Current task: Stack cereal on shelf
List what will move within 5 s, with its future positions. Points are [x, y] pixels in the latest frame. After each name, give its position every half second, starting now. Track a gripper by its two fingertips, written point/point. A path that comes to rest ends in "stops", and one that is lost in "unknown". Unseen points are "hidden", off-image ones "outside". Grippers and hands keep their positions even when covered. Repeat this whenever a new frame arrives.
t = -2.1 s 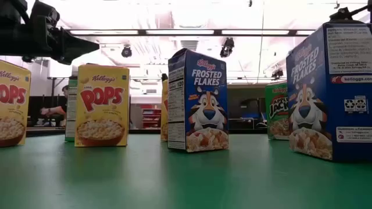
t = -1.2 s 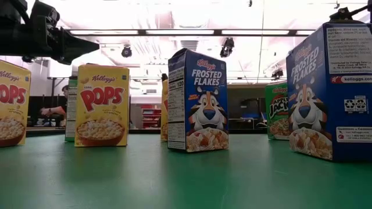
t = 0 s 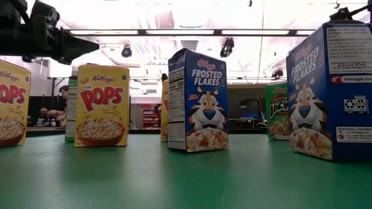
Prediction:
robot's left gripper: [99, 47]/[99, 47] [94, 20]/[94, 20] [95, 13]/[95, 13] [107, 29]/[107, 29] [108, 15]/[108, 15] [107, 10]/[107, 10] outside outside outside outside outside
robot's right gripper: [286, 63]/[286, 63] [286, 63]/[286, 63] [286, 62]/[286, 63] [284, 55]/[284, 55] [275, 31]/[275, 31] [256, 19]/[256, 20] [273, 47]/[273, 47] [295, 66]/[295, 66] [284, 69]/[290, 73] [283, 88]/[288, 91] [282, 88]/[285, 90]

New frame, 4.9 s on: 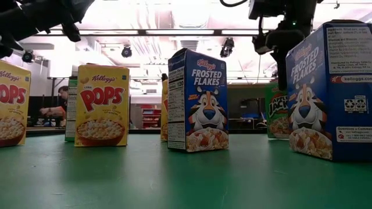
green Apple Jacks cereal box: [282, 110] [277, 86] [238, 40] [208, 59] [201, 74] [201, 74] [201, 74] [201, 74] hidden hidden hidden
robot's right gripper: [282, 88]/[286, 90] [277, 64]/[279, 68] [238, 16]/[240, 22] [210, 44]/[212, 46] [201, 57]/[204, 59] [201, 45]/[206, 48] [196, 13]/[197, 17] [191, 43]/[191, 44] [206, 58]/[206, 58] [206, 78]/[206, 78] [208, 83]/[208, 83]

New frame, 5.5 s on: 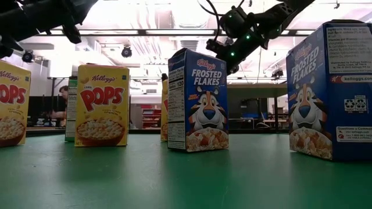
robot's right gripper: [206, 81]/[206, 81] [200, 81]/[200, 81] [202, 79]/[202, 79] [204, 78]/[204, 78] [204, 72]/[204, 72] [202, 72]/[202, 72] [205, 75]/[205, 75] [205, 76]/[205, 76] [204, 83]/[204, 83] [196, 82]/[196, 82] [201, 80]/[201, 80]

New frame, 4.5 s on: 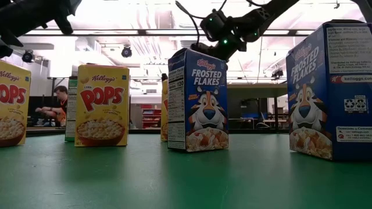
robot's left gripper: outside outside outside outside outside outside outside outside [104, 53]/[104, 53] [88, 64]/[93, 61] [87, 79]/[100, 72]
robot's right gripper: [196, 82]/[196, 82] [201, 80]/[201, 80] [210, 80]/[210, 80] [219, 78]/[219, 78] [219, 75]/[219, 75] [213, 72]/[213, 73] [213, 71]/[213, 71] [213, 58]/[213, 58] [223, 54]/[223, 54] [226, 52]/[226, 52] [227, 55]/[227, 55]

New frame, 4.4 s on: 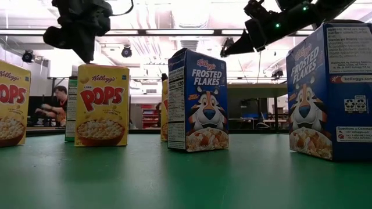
green cereal box: [85, 109] [85, 109] [85, 109] [85, 109] [85, 109] [85, 109] [85, 109] [85, 109] [85, 109] [94, 97] [105, 82]
robot's left gripper: [89, 64]/[92, 62] [82, 74]/[95, 67] [90, 90]/[104, 85] [88, 74]/[102, 69] [81, 87]/[98, 86] [84, 79]/[104, 77] [78, 85]/[97, 86] [84, 88]/[102, 89] [81, 91]/[98, 92] [84, 93]/[97, 94] [107, 68]/[115, 65]

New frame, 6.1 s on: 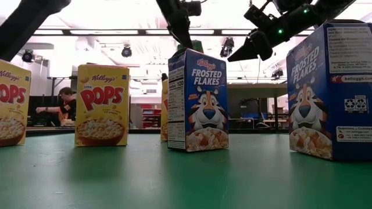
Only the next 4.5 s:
green cereal box: [190, 69] [195, 73] stops
robot's left gripper: [191, 52]/[192, 51] [193, 54]/[194, 53] [196, 51]/[197, 50] [191, 39]/[192, 38] [184, 37]/[184, 34] [177, 43]/[175, 39] [175, 45]/[176, 41] [173, 43]/[176, 40] [174, 42]/[177, 38] [174, 44]/[176, 43]
robot's right gripper: [229, 59]/[229, 59] [229, 59]/[229, 59] [229, 57]/[229, 57] [229, 57]/[229, 57] [229, 58]/[229, 58] [229, 59]/[229, 59] [229, 61]/[229, 61] [228, 56]/[228, 56] [228, 50]/[228, 50] [226, 45]/[226, 45]

